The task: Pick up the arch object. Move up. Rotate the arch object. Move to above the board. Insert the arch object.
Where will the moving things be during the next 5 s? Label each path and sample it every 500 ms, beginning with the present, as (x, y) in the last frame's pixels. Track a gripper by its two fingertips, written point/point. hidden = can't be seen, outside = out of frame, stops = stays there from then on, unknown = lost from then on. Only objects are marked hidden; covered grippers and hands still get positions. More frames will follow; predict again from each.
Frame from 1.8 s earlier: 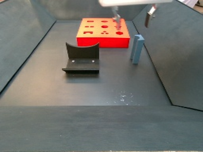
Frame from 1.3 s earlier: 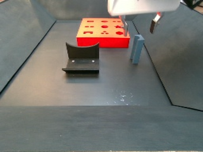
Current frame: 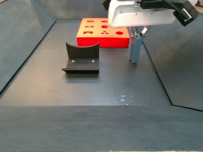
blue arch block: (136, 49) (137, 47) (138, 38) (134, 25) (133, 14) (131, 13) (129, 27) (128, 37) (127, 43) (126, 48) (125, 52)
gripper: (132, 44)/(142, 43) (133, 44)/(143, 43) (135, 32)/(145, 32) (128, 19)/(139, 18) outside (127, 0)/(140, 0) (124, 21)/(136, 21) (122, 37)/(133, 37) (121, 47)/(131, 47) (114, 47)/(137, 47) (115, 33)/(140, 33)

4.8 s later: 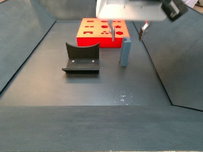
blue arch block: (125, 52) (125, 52) (125, 52) (125, 52) (125, 52) (125, 52) (127, 50) (129, 48) (130, 45) (138, 29) (146, 12)
gripper: (115, 40)/(138, 40) (116, 29)/(142, 31) (117, 29)/(141, 34) (119, 28)/(139, 35) (122, 27)/(136, 36) (125, 26)/(132, 37) (126, 32)/(130, 43) (124, 44)/(128, 56) (130, 42)/(132, 47) (138, 27)/(140, 32) (146, 9)/(150, 13)

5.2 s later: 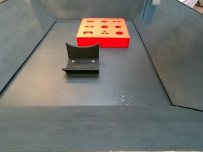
blue arch block: (150, 5) hidden hidden hidden hidden hidden hidden (101, 4) (95, 11) (92, 18) (90, 24)
gripper: (150, 0)/(154, 4) outside outside outside outside outside outside outside (91, 9)/(99, 9) (85, 19)/(93, 20) (84, 20)/(92, 20)

